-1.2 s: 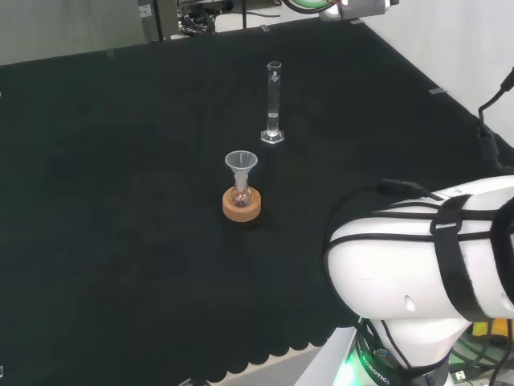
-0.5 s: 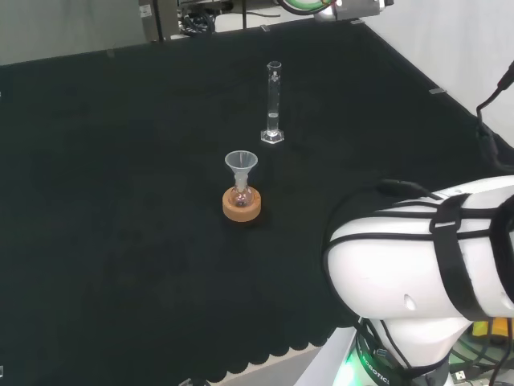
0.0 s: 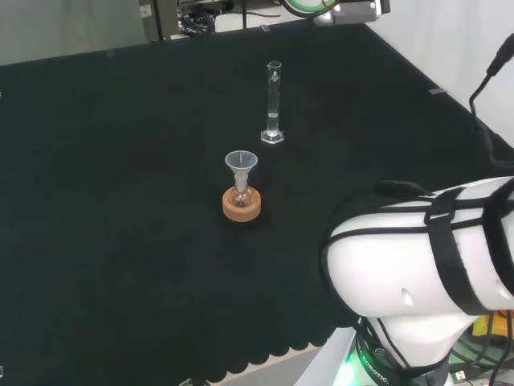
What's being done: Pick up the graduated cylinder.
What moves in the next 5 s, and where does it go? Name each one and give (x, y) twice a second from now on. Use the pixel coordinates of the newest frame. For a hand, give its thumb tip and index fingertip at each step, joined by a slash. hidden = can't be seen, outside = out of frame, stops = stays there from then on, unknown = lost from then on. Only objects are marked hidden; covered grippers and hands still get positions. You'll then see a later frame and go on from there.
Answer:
robot hand: outside outside outside (282, 28)/(297, 4) (290, 39)/(302, 14) (288, 57)/(297, 30) (287, 75)/(292, 46) (285, 90)/(286, 60) (280, 99)/(279, 68) (276, 105)/(275, 74) (270, 108)/(271, 78)

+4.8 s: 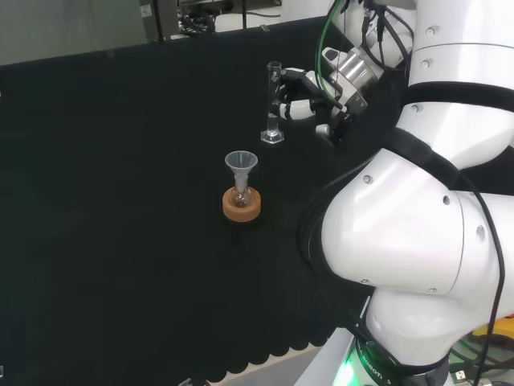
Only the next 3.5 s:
clear graduated cylinder: (273, 105) (273, 105) (273, 105) (273, 105) (273, 105) (275, 101) (277, 96) (279, 94)
robot hand: (272, 107)/(272, 77) (267, 109)/(269, 80) (268, 106)/(269, 80) (265, 107)/(266, 80) (266, 104)/(263, 84) (266, 100)/(265, 82) (266, 96)/(267, 81) (267, 93)/(268, 80)

